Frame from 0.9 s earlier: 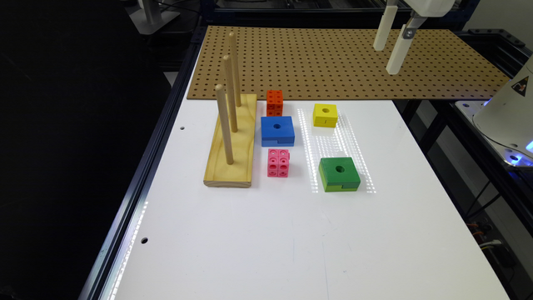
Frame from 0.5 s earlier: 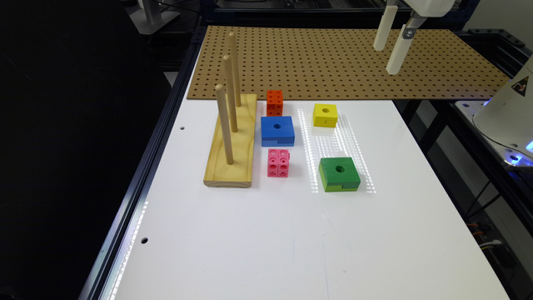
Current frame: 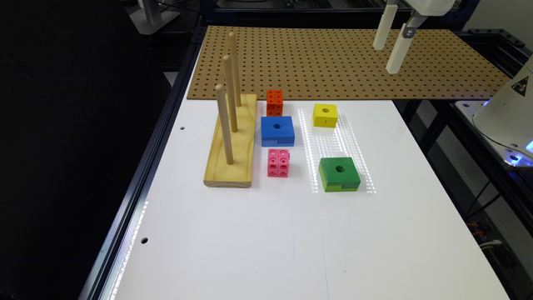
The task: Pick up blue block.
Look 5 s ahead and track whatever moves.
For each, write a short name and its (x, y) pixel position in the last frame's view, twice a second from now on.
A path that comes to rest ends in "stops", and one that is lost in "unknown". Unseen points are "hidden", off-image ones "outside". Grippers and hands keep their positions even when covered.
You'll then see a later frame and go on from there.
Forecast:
gripper: (384, 55) (376, 49) (350, 54) (334, 56) (325, 57) (312, 60) (304, 64) (302, 76) (287, 86) (286, 93) (284, 114)

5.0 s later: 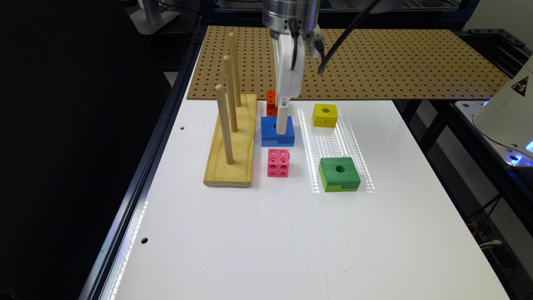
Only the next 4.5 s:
blue block with hole: (277, 132) (277, 132) (277, 132) (277, 132) (277, 132) (277, 132) (277, 132) (277, 130) (277, 114) (281, 93)
gripper: (284, 114) (282, 116) (284, 120) (281, 126) (273, 127) (273, 131) (273, 131) (274, 130) (273, 114) (276, 92)

